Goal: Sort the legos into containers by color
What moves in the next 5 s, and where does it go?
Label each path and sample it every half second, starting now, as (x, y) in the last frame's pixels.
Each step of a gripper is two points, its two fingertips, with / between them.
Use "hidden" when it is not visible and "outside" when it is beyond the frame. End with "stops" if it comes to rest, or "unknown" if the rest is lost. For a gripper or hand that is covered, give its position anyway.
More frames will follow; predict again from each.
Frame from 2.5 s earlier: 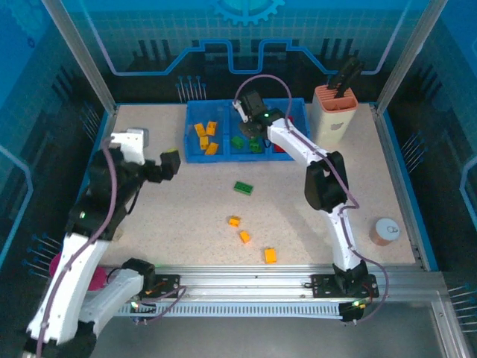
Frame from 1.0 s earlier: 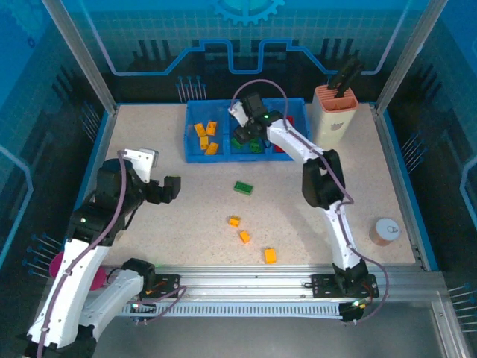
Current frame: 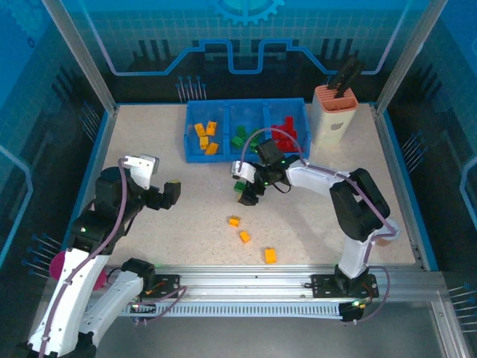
long green lego brick: (243, 188) (243, 188) (243, 187) (246, 161) (249, 128) hidden hidden hidden hidden hidden (253, 124)
robot's left gripper: (146, 173)/(176, 182) (145, 173)/(175, 182) (146, 173)/(176, 182) (146, 174)/(176, 183) (146, 173)/(176, 183) (145, 173)/(175, 182) (148, 171)/(177, 180) (149, 165)/(178, 174) (163, 166)/(190, 173) (195, 203)/(219, 213) (210, 214)/(232, 221)
robot's right gripper: (239, 199)/(243, 178) (240, 194)/(246, 175) (244, 194)/(248, 181) (246, 180)/(249, 174) (248, 123)/(253, 118) (248, 127)/(252, 122) (248, 129)/(252, 122) (244, 127)/(255, 109) (250, 126)/(268, 107) (275, 161)/(298, 148) (288, 175)/(312, 166)

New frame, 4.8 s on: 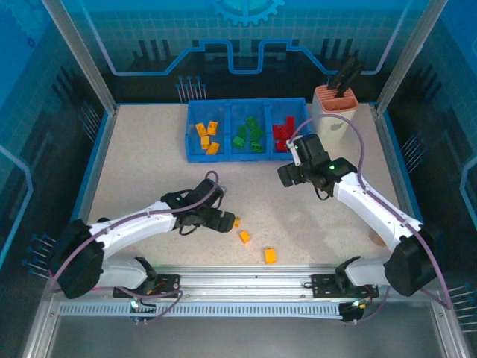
small yellow lego brick: (234, 221) hidden hidden hidden hidden hidden hidden hidden hidden (221, 135) (221, 135)
robot's left gripper: (205, 213)/(228, 221) (220, 213)/(241, 220) (227, 218)/(242, 222) (230, 217)/(238, 219) (205, 137)/(214, 138) (208, 125)/(216, 124) (213, 136)/(221, 134) (211, 138)/(222, 136) (206, 130)/(221, 130) (226, 211)/(247, 211) (231, 239)/(251, 235)
robot's right gripper: (286, 172)/(310, 162) (291, 177)/(315, 169) (295, 178)/(319, 171) (295, 177)/(318, 170) (293, 178)/(316, 171) (293, 177)/(317, 169) (291, 177)/(315, 168) stops

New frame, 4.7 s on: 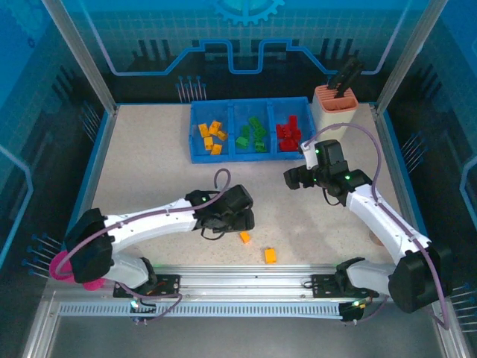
small yellow lego brick: (244, 236) hidden (244, 236) hidden hidden hidden hidden (213, 145) stops
robot's left gripper: (228, 224)/(248, 222) (233, 241)/(253, 237) (238, 240)/(252, 236) (241, 236)/(247, 235) (212, 164)/(218, 163) (205, 143)/(211, 141) (209, 145)/(215, 144) (205, 143)/(215, 141) (208, 152)/(222, 152) (240, 221)/(255, 225) (257, 244)/(274, 247)

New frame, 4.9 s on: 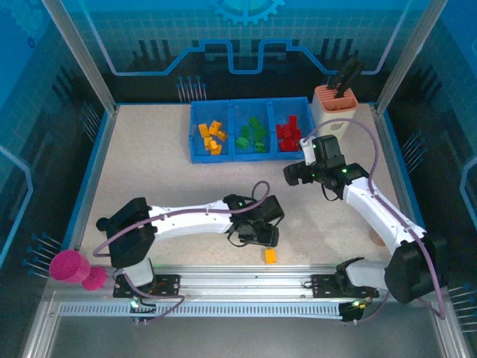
wide yellow lego brick: (270, 256) (270, 256) (270, 256) hidden hidden hidden hidden hidden (216, 124) stops
robot's left gripper: (255, 239)/(271, 241) (261, 254)/(279, 257) (263, 258)/(274, 259) (242, 214)/(250, 214) (203, 125)/(210, 123) (211, 132)/(218, 130) (209, 130)/(220, 126) (193, 101)/(211, 98) (144, 167)/(170, 163) (153, 174)/(178, 172) (155, 168)/(179, 167)
robot's right gripper: (289, 171)/(314, 163) (289, 169)/(314, 161) (291, 168)/(316, 161) (293, 173)/(319, 166) (296, 170)/(322, 164) (298, 170)/(325, 165) (298, 173)/(325, 169) (294, 171)/(321, 167) (300, 184)/(326, 178) (307, 180)/(335, 175) (308, 174)/(334, 170)

